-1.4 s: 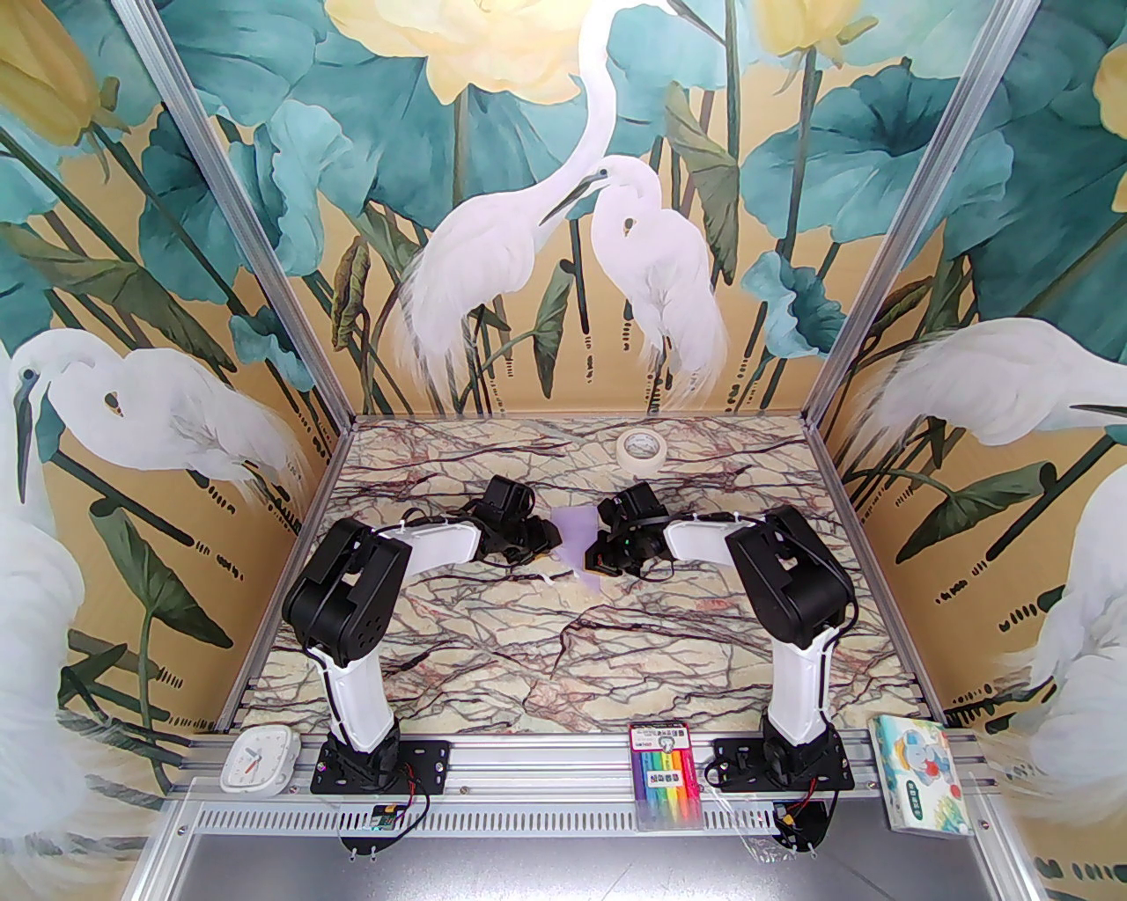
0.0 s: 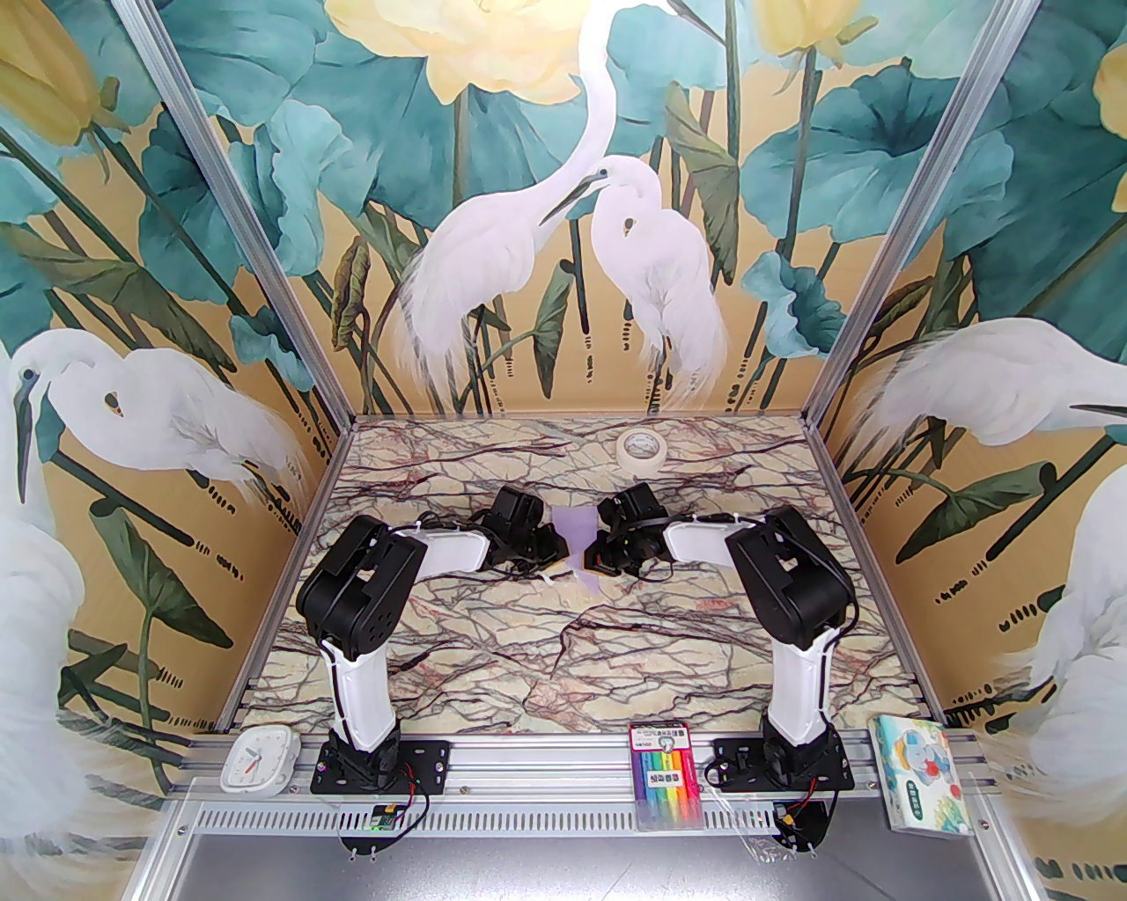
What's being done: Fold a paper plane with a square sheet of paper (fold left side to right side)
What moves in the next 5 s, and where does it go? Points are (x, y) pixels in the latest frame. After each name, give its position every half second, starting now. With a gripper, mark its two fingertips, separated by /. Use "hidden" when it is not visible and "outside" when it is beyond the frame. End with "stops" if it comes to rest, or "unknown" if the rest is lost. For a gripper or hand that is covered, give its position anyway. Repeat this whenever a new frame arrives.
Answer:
left gripper: (565, 547)/(562, 554) (566, 547)/(562, 554) (567, 546)/(563, 553) (567, 545)/(563, 552) (578, 541)/(575, 548) (587, 553)/(583, 560) (590, 563)/(586, 570) (579, 555)/(575, 562) (575, 549)/(571, 556) (573, 541)/(569, 548) (570, 532)/(567, 539)

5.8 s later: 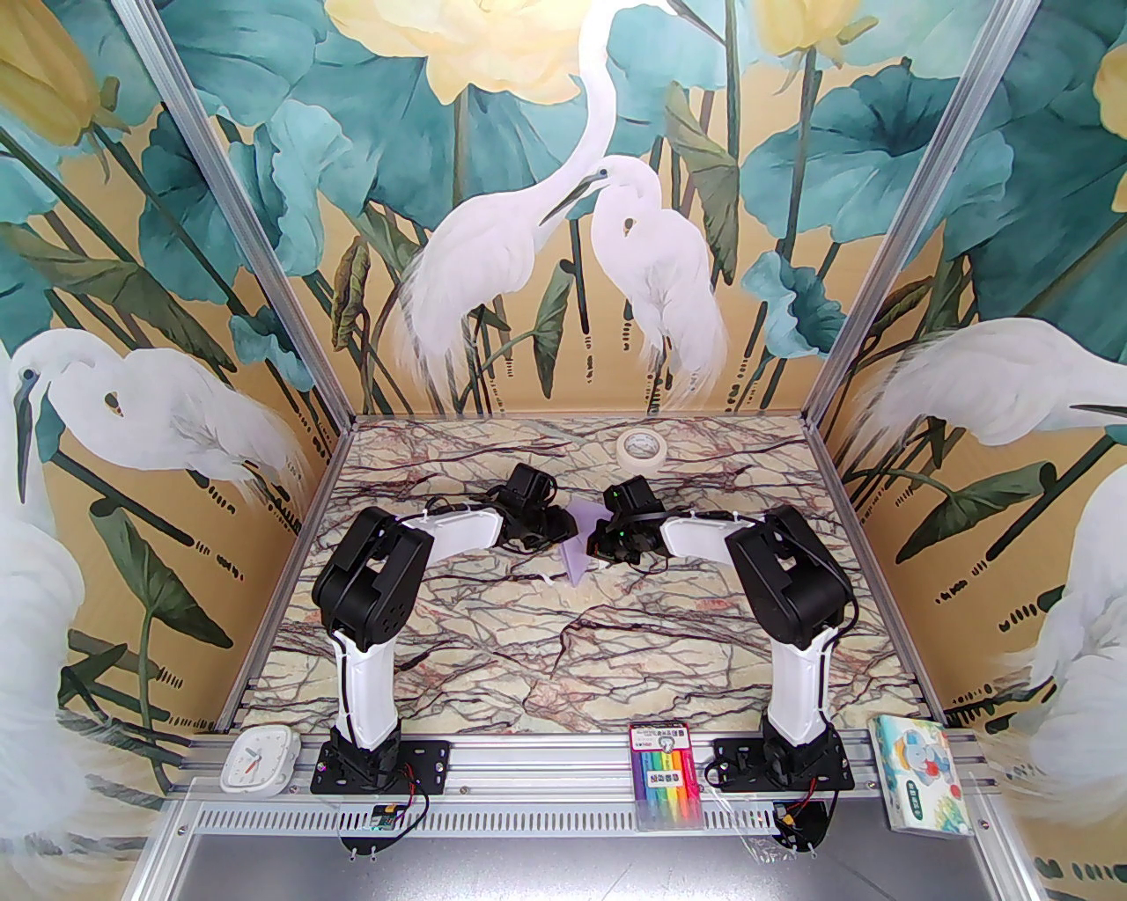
purple paper sheet: (579, 533) (574, 541) (560, 549) stops
left gripper: (576, 526)/(572, 533) (567, 541)/(564, 548) (556, 554)/(553, 561) (555, 556)/(551, 563) (558, 552)/(555, 560) (562, 545)/(558, 554) (563, 536)/(558, 547) stops

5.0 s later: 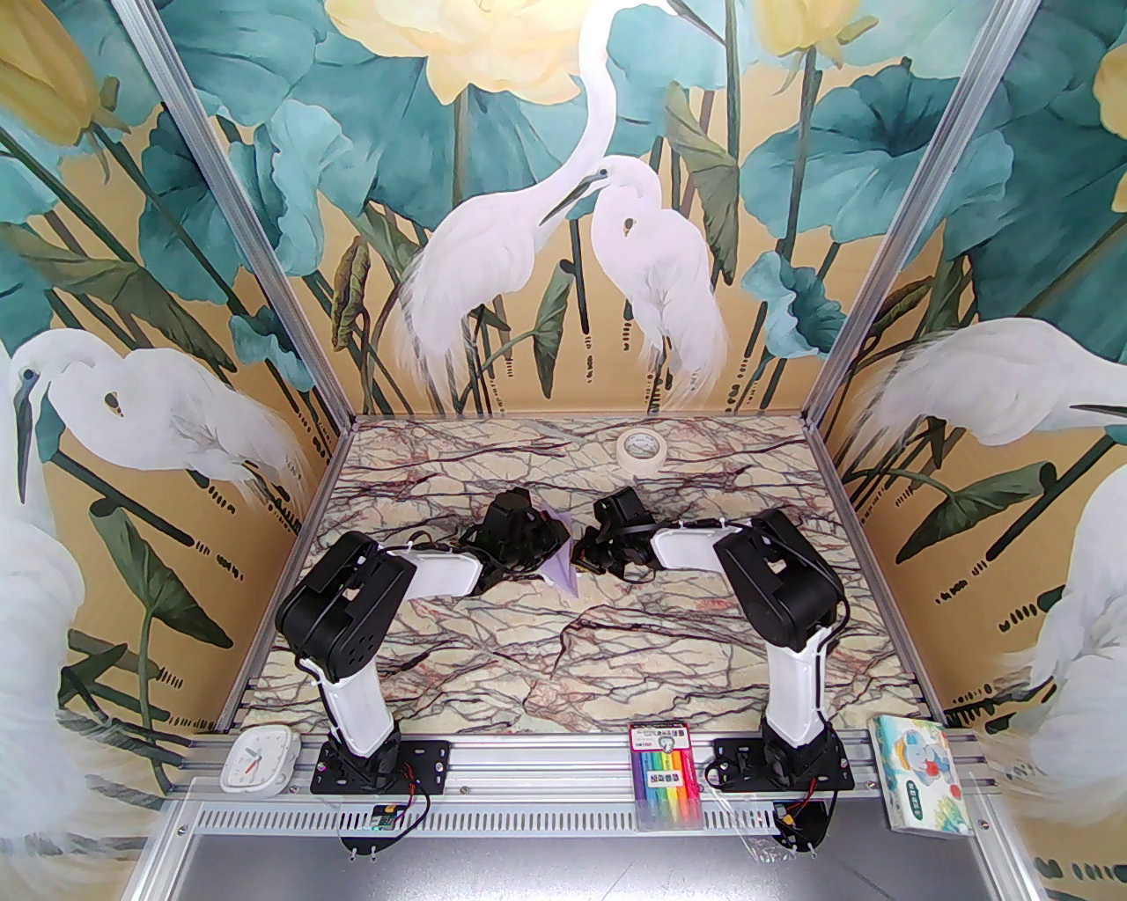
right gripper: (572, 553)/(572, 561) (581, 553)/(581, 564) (579, 547)/(579, 559) (576, 547)/(578, 561) (570, 547)/(572, 561) (571, 554)/(571, 565) (574, 554)/(574, 565) (577, 554)/(577, 564) (581, 547)/(581, 558) (588, 535)/(588, 547) (587, 535)/(587, 547)

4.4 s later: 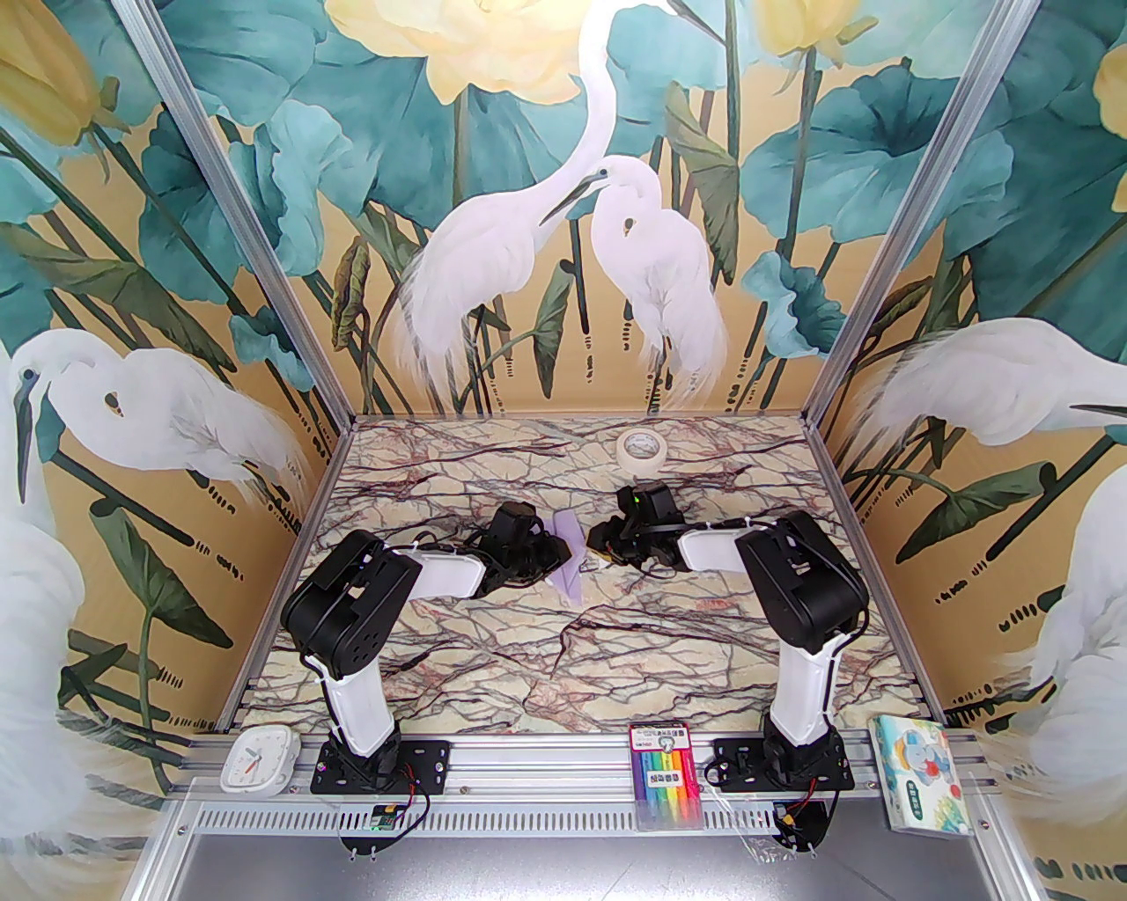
left gripper: (569, 551)/(565, 558) (570, 551)/(566, 558) (570, 551)/(567, 558) (570, 551)/(567, 558) (585, 563)/(581, 572) (578, 590)/(574, 597) (576, 591)/(572, 598) (574, 591)/(570, 598) (574, 591)/(570, 598) (566, 579)/(563, 586) (553, 562)/(550, 569)

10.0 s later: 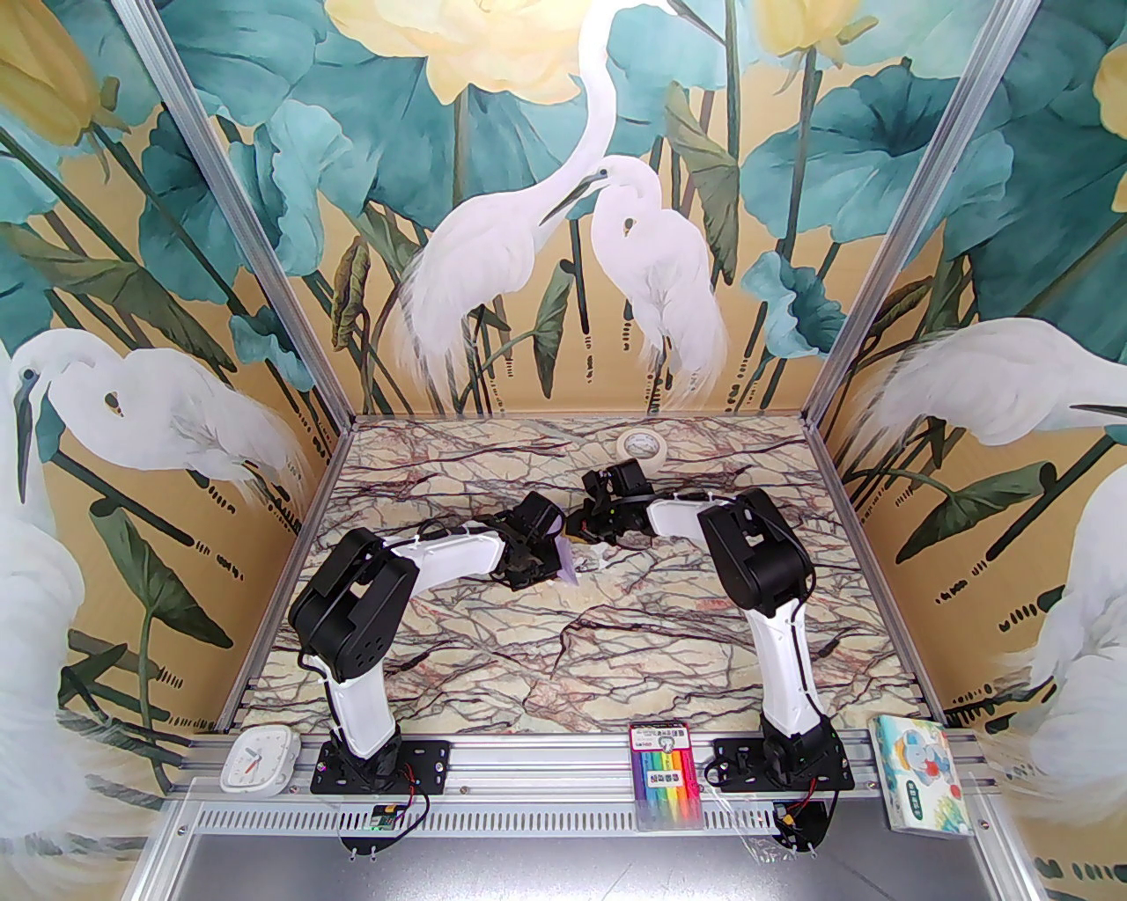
left gripper: (558, 561)/(555, 568) (549, 543)/(546, 550) (541, 524)/(537, 531) stops

